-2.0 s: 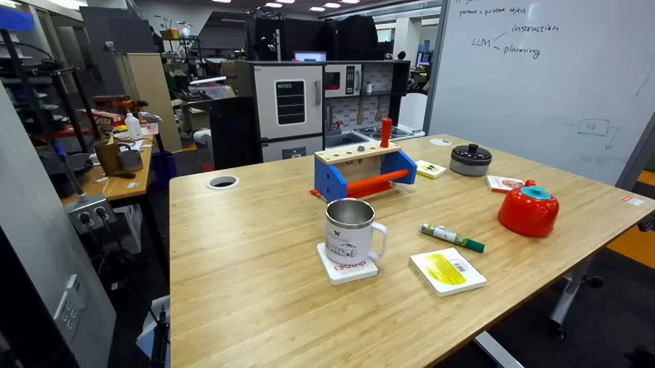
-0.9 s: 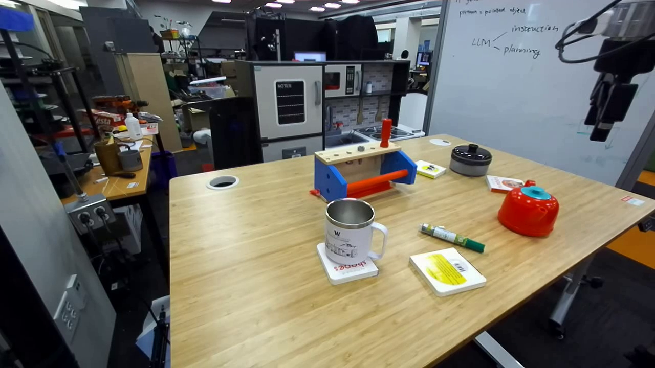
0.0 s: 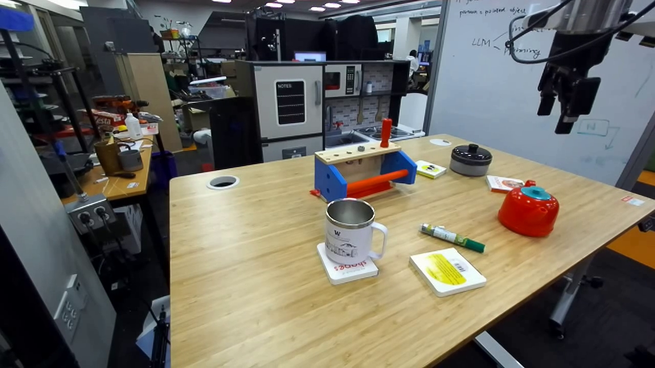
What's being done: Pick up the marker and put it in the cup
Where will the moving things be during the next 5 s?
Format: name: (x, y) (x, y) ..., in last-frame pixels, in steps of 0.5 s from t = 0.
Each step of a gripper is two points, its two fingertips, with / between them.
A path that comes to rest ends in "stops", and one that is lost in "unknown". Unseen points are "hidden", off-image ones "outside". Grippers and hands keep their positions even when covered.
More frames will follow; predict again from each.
gripper: (542, 115)/(561, 132) (529, 114)/(558, 130) (528, 113)/(557, 130) (512, 107)/(537, 125) (478, 115)/(500, 136) (472, 127)/(492, 149) (465, 144)/(488, 167) (462, 157)/(488, 180) (462, 157)/(488, 180) (463, 158)/(488, 181) (442, 160)/(459, 185)

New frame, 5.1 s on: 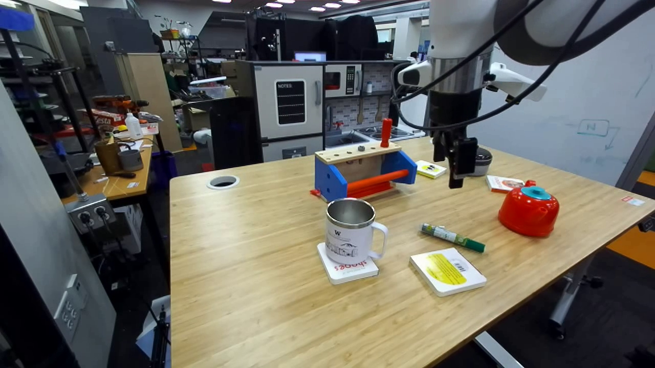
gripper: (438, 161)/(454, 185) (430, 166)/(442, 189) (442, 173)/(449, 194) (454, 188)/(460, 208) (460, 192)/(465, 211) (457, 195)/(463, 215) (444, 195)/(449, 214) (428, 178)/(431, 197) (427, 186)/(432, 206) (432, 201)/(437, 221) (431, 213)/(437, 234)

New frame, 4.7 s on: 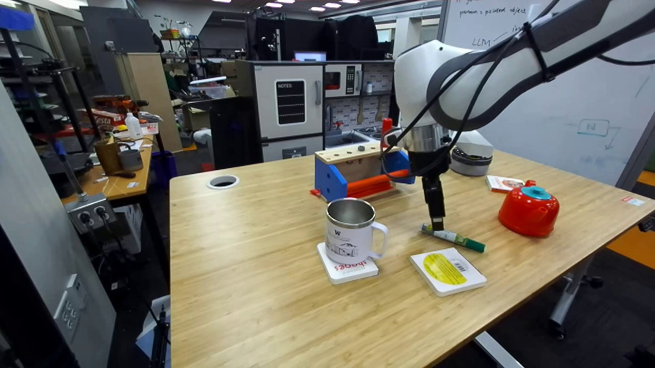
green and white marker: (453, 238) (453, 238) (453, 238) (453, 238) (453, 236) (450, 225) (447, 178) (439, 140) (408, 135) (392, 141) (378, 149)
gripper: (432, 208)/(438, 229) (431, 213)/(437, 234) (431, 217)/(437, 238) (428, 219)/(432, 236) (429, 227)/(430, 233) (427, 221)/(428, 227) (424, 167)/(426, 173) (415, 130)/(418, 136) (385, 122)/(390, 127) (370, 127)/(377, 132) (356, 134)/(364, 140)

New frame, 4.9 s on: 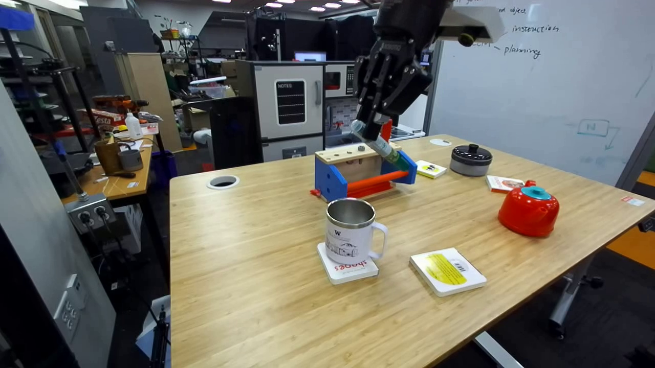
green and white marker: (381, 147) (359, 162) (339, 158) (338, 173) (342, 194) (344, 204) (334, 191) (322, 185) (321, 187) (324, 189) (328, 201)
gripper: (358, 132)/(367, 137) (339, 154)/(347, 160) (318, 149)/(327, 156) (315, 164)/(325, 171) (321, 201)/(331, 208) (321, 201)/(330, 207) (311, 184)/(321, 190) (299, 174)/(310, 180) (302, 181)/(312, 186) (305, 181)/(315, 186) (308, 195)/(318, 200)

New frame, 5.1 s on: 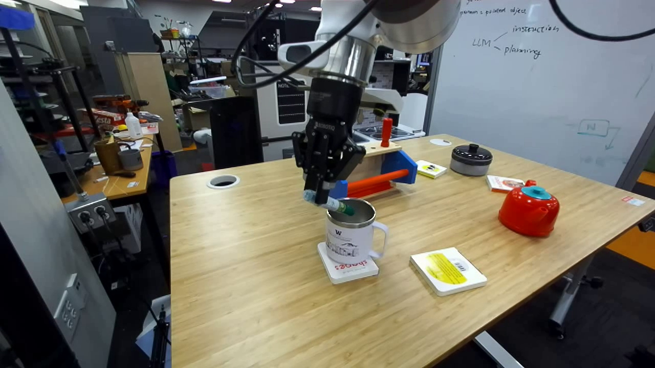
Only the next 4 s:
green and white marker: (329, 202) (339, 216) (348, 227) stops
gripper: (309, 197)/(319, 202) (306, 198)/(328, 208) (302, 191)/(336, 207) (300, 189)/(337, 205) (306, 142)/(329, 165) (373, 166)/(387, 190) (419, 179)/(426, 209) (429, 194)/(433, 227) (429, 194)/(433, 227)

